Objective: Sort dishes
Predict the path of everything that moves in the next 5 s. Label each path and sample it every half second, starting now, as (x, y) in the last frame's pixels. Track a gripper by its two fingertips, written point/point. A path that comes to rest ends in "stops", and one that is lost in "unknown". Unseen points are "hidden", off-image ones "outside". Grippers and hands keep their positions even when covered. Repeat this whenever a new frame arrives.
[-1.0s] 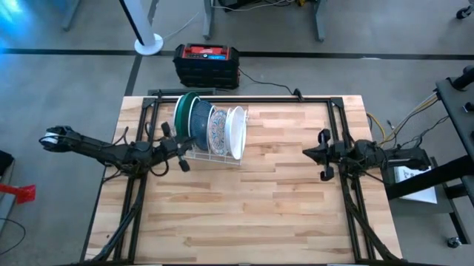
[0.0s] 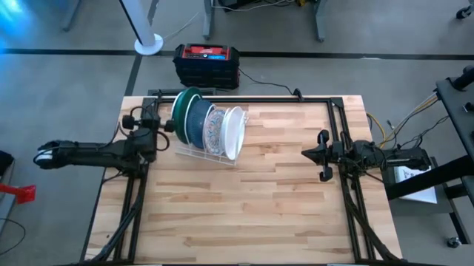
white wire dish rack with plates: (210, 133) (210, 133) (210, 133) (211, 133) (217, 132) (221, 132) stops
robot's left gripper: (153, 106)/(153, 106) (167, 99)/(167, 99) (160, 110)/(160, 110) (171, 118)/(171, 118) (182, 123)/(182, 123) (190, 126)/(190, 126) (183, 119)/(183, 119) (151, 102)/(151, 102) (135, 103)/(135, 103) stops

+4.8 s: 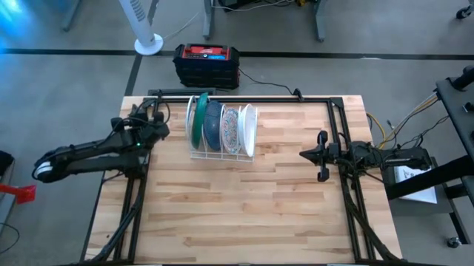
robot's left gripper: (135, 105)/(135, 105) (137, 100)/(137, 100) (147, 96)/(147, 96) (127, 104)/(127, 104) (113, 110)/(113, 110) stops

